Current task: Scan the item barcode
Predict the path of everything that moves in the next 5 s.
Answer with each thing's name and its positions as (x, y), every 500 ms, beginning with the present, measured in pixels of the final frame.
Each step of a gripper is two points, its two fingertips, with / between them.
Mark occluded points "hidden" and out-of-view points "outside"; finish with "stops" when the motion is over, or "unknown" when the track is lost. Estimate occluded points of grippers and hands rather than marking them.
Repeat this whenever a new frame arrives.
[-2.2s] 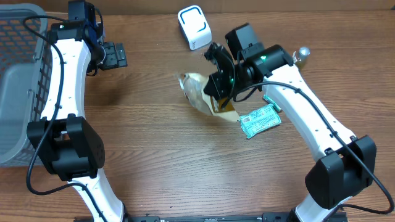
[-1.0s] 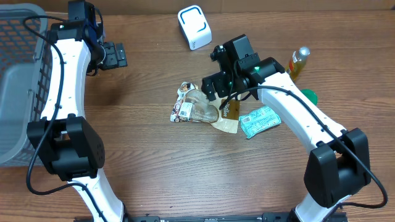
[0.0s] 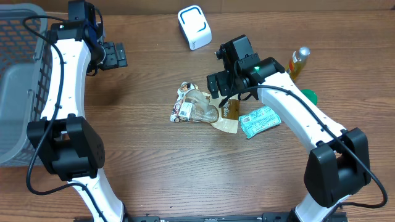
robot's right gripper: (211, 88)/(238, 79) (211, 88)/(238, 79) (218, 72)/(249, 61) (292, 97)/(338, 75) (332, 138)/(384, 129) (334, 171)/(384, 167) (321, 151)/(366, 147) (301, 133)/(349, 121) (276, 125)/(311, 116) (274, 128)/(307, 121) (275, 127)/(308, 121)

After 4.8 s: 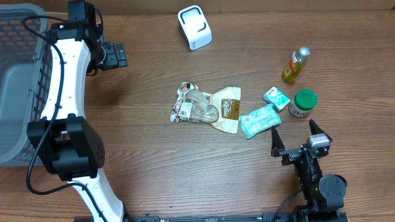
robot's left gripper: (93, 70)/(123, 63) (93, 70)/(123, 63) (93, 70)/(123, 63) (93, 70)/(123, 63) (94, 67)/(124, 61) (36, 50)/(85, 41) (53, 90)/(98, 82) (86, 92)/(124, 90) (79, 102)/(124, 110) (76, 123)/(124, 133) (89, 119)/(130, 125)

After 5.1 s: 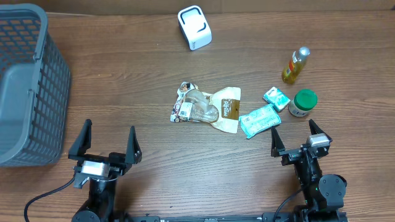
robot's left gripper: (90, 119)/(130, 125) (101, 121)/(136, 125) (97, 130)/(131, 130) stops

